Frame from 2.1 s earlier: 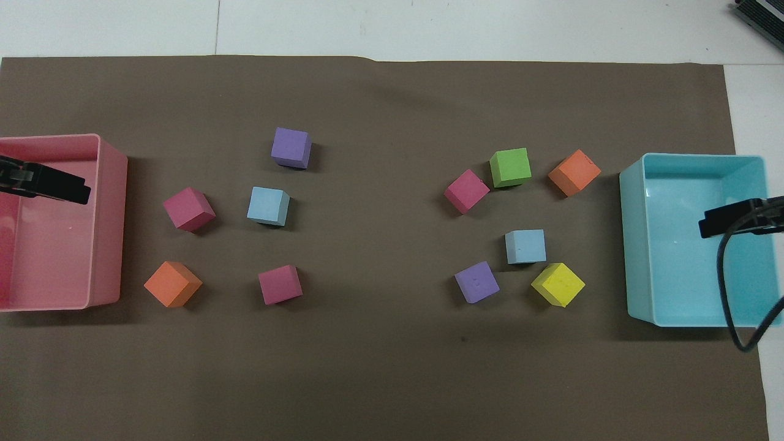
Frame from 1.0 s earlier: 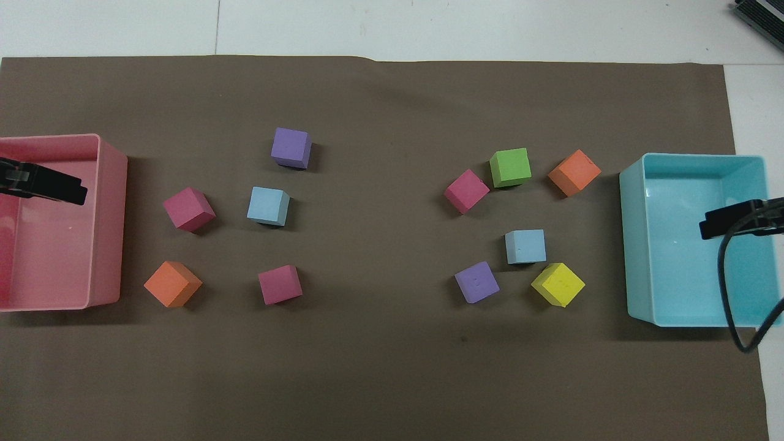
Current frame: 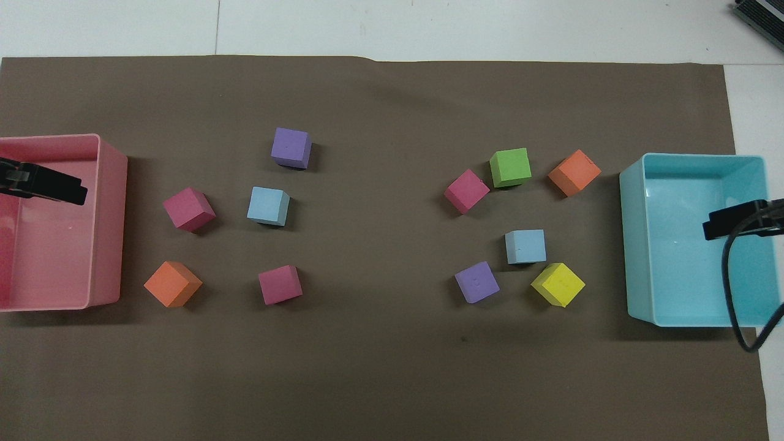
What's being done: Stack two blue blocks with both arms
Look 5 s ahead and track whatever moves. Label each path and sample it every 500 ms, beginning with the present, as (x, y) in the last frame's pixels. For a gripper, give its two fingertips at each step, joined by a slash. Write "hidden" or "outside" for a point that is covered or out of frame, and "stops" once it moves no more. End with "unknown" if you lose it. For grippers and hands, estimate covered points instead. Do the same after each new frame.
robot's right gripper: outside/(711, 230) outside/(712, 230) outside/(712, 230) outside/(717, 230) (765, 222)/(694, 227) (665, 207)/(605, 214) (593, 212)/(541, 214) (562, 233)/(515, 233) (554, 240)/(510, 240) (545, 246)/(503, 248) (547, 250)/(505, 252)

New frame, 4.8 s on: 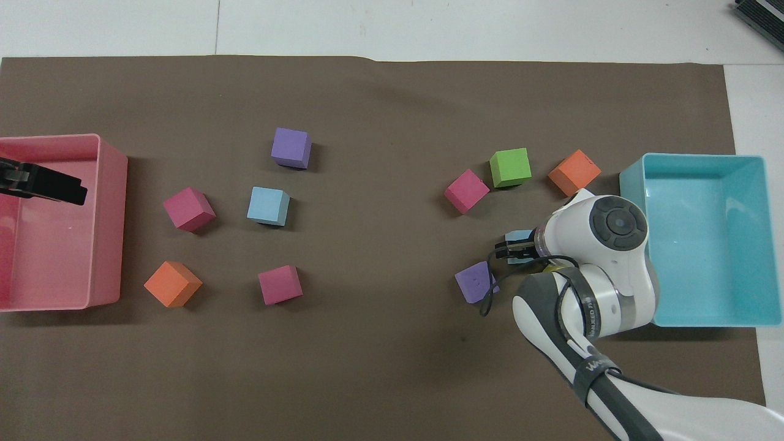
light blue block: (526, 246) (526, 246) (527, 245) (529, 231) (525, 211) (492, 199) hidden hidden hidden hidden hidden
robot's right gripper: (547, 248)/(505, 251) (549, 250)/(507, 252) (539, 252)/(511, 252) (537, 242)/(512, 242) (547, 216)/(518, 217) (514, 206)/(485, 212) (438, 212)/(410, 216) (394, 221)/(367, 225) (388, 231)/(362, 235) (388, 240)/(363, 244) (390, 242)/(364, 244)

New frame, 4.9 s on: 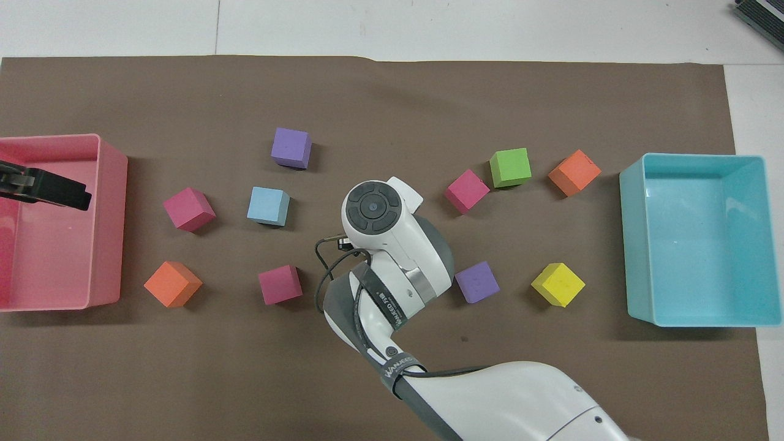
robot's left gripper: (80, 201)/(7, 189) (80, 222)/(7, 211) (77, 230)/(4, 219) (81, 215)/(7, 204) (156, 183)/(93, 168) (240, 186)/(189, 170) (280, 202)/(235, 191) (284, 210)/(242, 200) (290, 214)/(249, 203) (290, 212)/(249, 202) (281, 208)/(256, 202)
robot's right gripper: (389, 241)/(364, 244) (390, 243)/(364, 244) (398, 242)/(356, 243) (402, 225)/(355, 225) (452, 205)/(405, 206) (445, 216)/(405, 212) (434, 228)/(401, 223) (421, 229)/(413, 227) (407, 228)/(407, 228) (407, 233)/(407, 232) (406, 236)/(406, 236)

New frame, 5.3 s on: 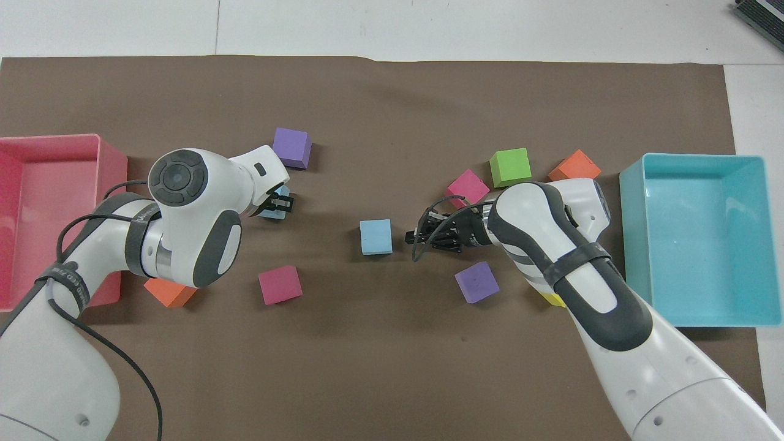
light blue block: (268, 200) (308, 200) (366, 218) (377, 229) (375, 232) hidden hidden hidden hidden (375, 236) (375, 236)
robot's left gripper: (281, 202)/(255, 197) (321, 198)/(292, 197) (375, 219)/(345, 220) (390, 228)/(361, 230) (387, 229)/(359, 231) (388, 234)/(359, 234) (390, 235)/(361, 236) (398, 234)/(352, 235) (397, 228)/(350, 229) (339, 216)/(286, 216) (191, 206)/(128, 197)
robot's right gripper: (407, 238)/(407, 238) (408, 241)/(408, 241) (409, 240)/(409, 240) (409, 240)/(409, 240) (409, 240)/(409, 240) (409, 240)/(409, 240) (409, 240)/(409, 240) (409, 240)/(409, 240) (409, 240)/(409, 240) (409, 239)/(409, 239) (426, 236)/(424, 235)

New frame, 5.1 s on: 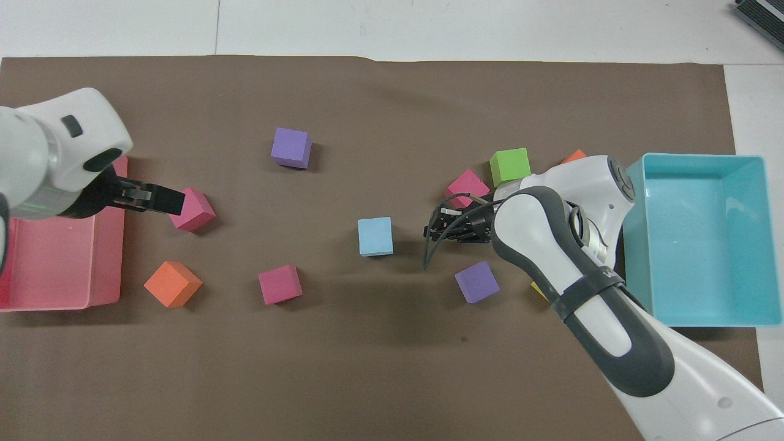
robot's left gripper: (174, 204)/(110, 194) (90, 203)/(16, 196) (87, 210)/(13, 203) stops
robot's right gripper: (431, 235)/(425, 233) (497, 227)/(460, 220) (567, 201)/(519, 207) (658, 182)/(601, 184) (730, 186)/(665, 188) (781, 199)/(709, 202) (783, 217)/(712, 220) outside/(717, 226) stops

